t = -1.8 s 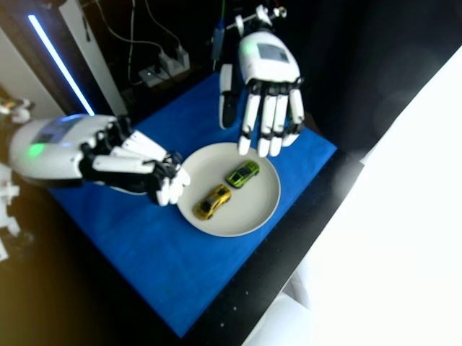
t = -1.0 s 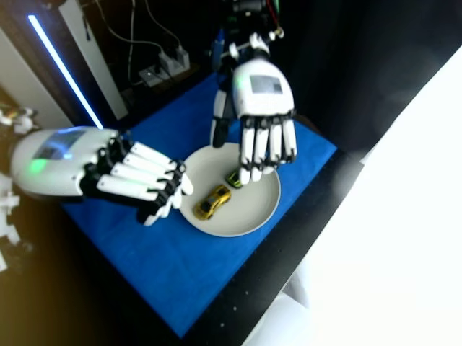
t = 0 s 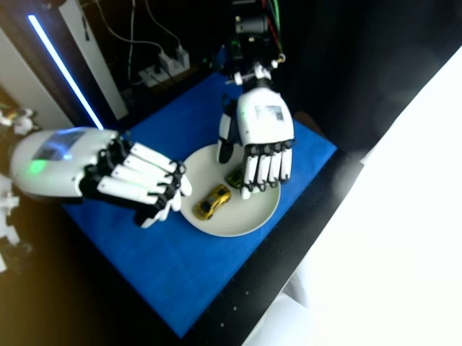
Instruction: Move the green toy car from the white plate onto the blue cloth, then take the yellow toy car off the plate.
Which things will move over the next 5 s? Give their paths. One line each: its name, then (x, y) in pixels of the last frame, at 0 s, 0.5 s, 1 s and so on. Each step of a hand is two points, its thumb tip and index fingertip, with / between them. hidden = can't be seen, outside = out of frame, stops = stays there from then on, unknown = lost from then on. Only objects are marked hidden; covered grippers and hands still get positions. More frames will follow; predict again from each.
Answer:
green toy car: (243, 174) (243, 174) (242, 174) (240, 172) (240, 172) (244, 165) (231, 130) (200, 123) (193, 120) stops
left robot hand: (149, 203)/(188, 194) (149, 203)/(188, 194) (149, 204)/(187, 194) (149, 204)/(186, 194) (149, 204)/(185, 193) (147, 206)/(181, 194) (148, 206)/(183, 195) (148, 204)/(184, 194) (148, 204)/(183, 194) (161, 210)/(194, 200) (180, 207)/(216, 198)
right robot hand: (222, 161)/(245, 197) (224, 163)/(247, 198) (227, 165)/(244, 196) (230, 167)/(239, 188) (229, 167)/(240, 187) (232, 160)/(245, 178) (220, 133)/(229, 141) (199, 104)/(205, 113) (188, 99)/(206, 126) (202, 93)/(226, 112) (215, 92)/(244, 107)

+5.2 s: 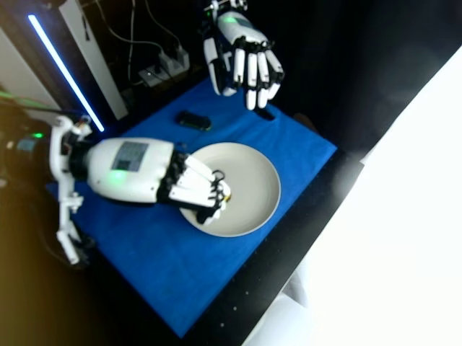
yellow toy car: (212, 202) (212, 202) hidden hidden hidden hidden hidden (218, 208) hidden (167, 169) (140, 168)
left robot hand: (189, 204)/(227, 195) (201, 206)/(236, 197) (202, 215)/(235, 199) (203, 216)/(235, 200) (204, 213)/(234, 200) (204, 216)/(232, 202) (211, 208)/(232, 202) (207, 208)/(230, 198) (184, 198)/(213, 182) (148, 176)/(180, 158) (122, 173)/(152, 159)

